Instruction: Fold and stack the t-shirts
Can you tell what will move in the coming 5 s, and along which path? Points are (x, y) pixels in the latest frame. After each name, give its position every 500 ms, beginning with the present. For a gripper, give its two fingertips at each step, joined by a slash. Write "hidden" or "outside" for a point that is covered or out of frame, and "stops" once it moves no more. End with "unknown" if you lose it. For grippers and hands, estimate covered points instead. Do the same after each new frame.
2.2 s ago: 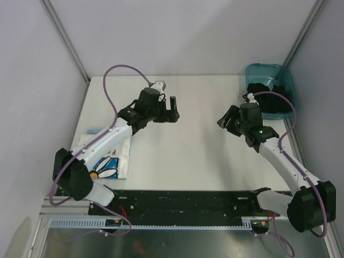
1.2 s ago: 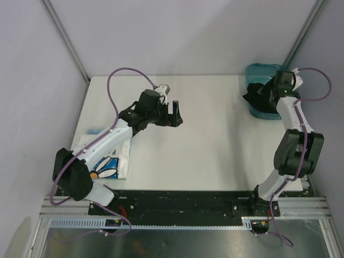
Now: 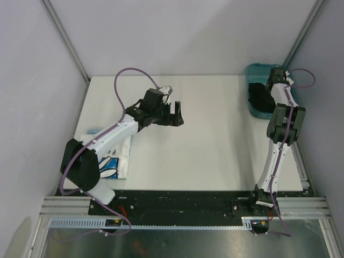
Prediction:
black t-shirt with blue star: (269, 98) (268, 85) (243, 98) (218, 111) (197, 122) stops
robot's left gripper: (167, 121)/(183, 122) (166, 118)/(182, 119) (163, 116)/(179, 116) (158, 117)/(175, 117) (152, 131)/(169, 130) (151, 141)/(167, 139) (144, 145)/(161, 140) (148, 144)/(164, 140) (171, 121)/(181, 119) (176, 126)/(182, 125) (180, 122)/(180, 122)
robot's right gripper: (266, 103)/(266, 103) (285, 64)/(285, 64) (277, 34)/(277, 34) (243, 30)/(243, 30) (210, 90)/(225, 97) (193, 112)/(204, 113) (176, 124)/(186, 121) (181, 119)/(191, 117) (201, 108)/(211, 108) (207, 105)/(217, 106) (207, 105)/(217, 106)

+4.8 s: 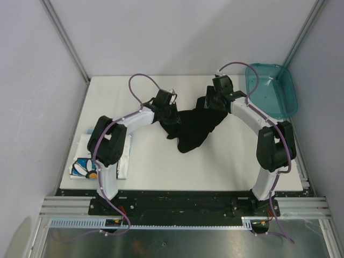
black t-shirt with blue star: (196, 122) (191, 124) (181, 129) (181, 128) (180, 121) (186, 106) (190, 100) (190, 106) (194, 122) (198, 137) (198, 137)
robot's left gripper: (180, 123)/(181, 122) (164, 130)/(164, 130) (154, 137)/(154, 137) (154, 137)/(154, 137) (153, 134)/(153, 134) (135, 85)/(135, 85) (129, 82)/(129, 82) (135, 85)/(135, 85) (175, 153)/(175, 153) (207, 169)/(207, 169) (206, 171)/(206, 171)
robot's right gripper: (207, 106)/(217, 107) (209, 103)/(220, 105) (203, 102)/(214, 104) (200, 98)/(209, 100) (206, 95)/(206, 95) (248, 64)/(248, 64) (254, 66)/(254, 66) (245, 76)/(245, 76) (242, 103)/(242, 103) (244, 113)/(255, 119) (228, 153)/(236, 159)

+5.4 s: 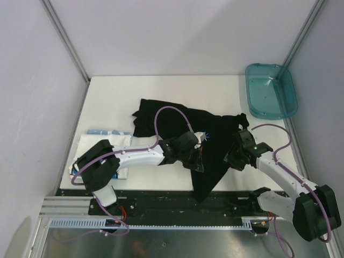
black t-shirt with blue star: (198, 137) (198, 137) (199, 137) (205, 138) (206, 138) (206, 138) (206, 138) (206, 138) (206, 138) (199, 129) (196, 118)
robot's left gripper: (203, 170)/(203, 170) (202, 171)/(202, 171) (200, 168)/(205, 169) (162, 132)/(169, 130) (135, 126)/(141, 122) (139, 125)/(144, 121) (139, 122)/(143, 118) (140, 121)/(143, 117) (142, 115)/(142, 115) (134, 106)/(134, 106) (106, 100)/(106, 100)
robot's right gripper: (225, 162)/(231, 166) (223, 164)/(229, 168) (240, 157)/(240, 157) (254, 154)/(254, 154) (251, 153)/(251, 153) (251, 152)/(251, 152) (250, 152)/(250, 152) (250, 152)/(250, 152) (250, 151)/(250, 151) (250, 143)/(250, 143) (269, 114)/(269, 114)

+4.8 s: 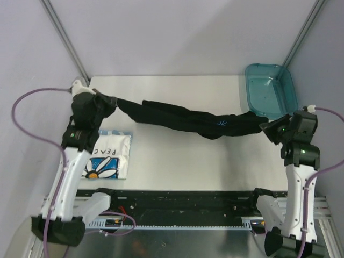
black t-shirt with blue star: (192, 120) (198, 111) (189, 77) (195, 70) (189, 113) (190, 116) stops
folded white daisy-print t-shirt: (101, 156) (101, 156) (101, 156) (101, 156) (101, 156) (101, 156) (101, 156) (101, 156) (101, 156) (97, 158) (91, 162)
folded light blue t-shirt: (104, 153) (104, 153) (104, 153) (104, 153) (104, 153) (104, 153) (104, 153) (104, 153) (104, 153) (99, 155) (94, 158)
robot's left gripper: (115, 98)/(115, 98) (111, 64)/(111, 64) (91, 20)/(91, 20) (95, 70)/(95, 70) (121, 135)/(121, 135) (121, 139)/(121, 139) (126, 137)/(126, 137) (134, 136)/(134, 136) (135, 143)/(135, 143) (125, 142)/(125, 142) (120, 147)/(120, 147)
robot's right gripper: (262, 125)/(262, 125) (259, 79)/(259, 79) (263, 19)/(263, 19) (255, 74)/(255, 74) (243, 131)/(243, 131) (249, 148)/(249, 148) (250, 147)/(250, 147) (250, 146)/(250, 146) (250, 146)/(250, 146) (247, 147)/(247, 147) (249, 147)/(250, 148)

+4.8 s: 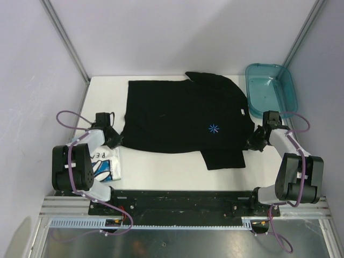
black t-shirt with blue star: (189, 117) (190, 118) (190, 118) (190, 118) (190, 119) (190, 119) (189, 120) (190, 115) (190, 112) (189, 110) (189, 109)
robot's left gripper: (120, 144)/(120, 144) (121, 147)/(121, 147) (124, 144)/(124, 144) (125, 143)/(125, 143) (125, 143)/(125, 143) (121, 146)/(121, 146) (120, 152)/(120, 152) (127, 126)/(127, 126) (128, 125)/(128, 125) (124, 124)/(124, 124) (124, 121)/(124, 121)
robot's right gripper: (247, 147)/(247, 147) (250, 141)/(257, 148) (245, 154)/(250, 159) (243, 164)/(248, 170) (245, 164)/(245, 164) (249, 162)/(249, 162) (250, 156)/(250, 156) (237, 121)/(237, 121) (234, 108)/(234, 108) (240, 108)/(240, 108) (240, 109)/(240, 109)

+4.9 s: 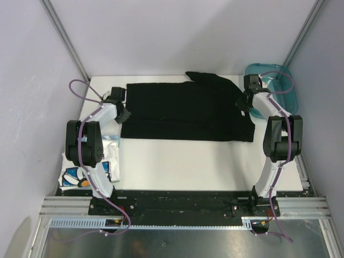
robot's left gripper: (124, 120)/(124, 120) (123, 123)/(123, 123) (118, 122)/(130, 114) (125, 121)/(137, 114) (126, 121)/(138, 114) (127, 121)/(138, 114) (127, 121)/(138, 114) (128, 121)/(139, 114) (128, 125)/(140, 118) (127, 135)/(133, 130) (123, 140)/(127, 135)
robot's right gripper: (240, 109)/(240, 109) (239, 106)/(239, 106) (232, 105)/(240, 109) (225, 126)/(230, 128) (222, 126)/(226, 129) (220, 127)/(222, 129) (218, 121)/(218, 121) (208, 111)/(209, 111) (206, 103)/(214, 105) (226, 117)/(230, 119) (236, 130)/(239, 132)

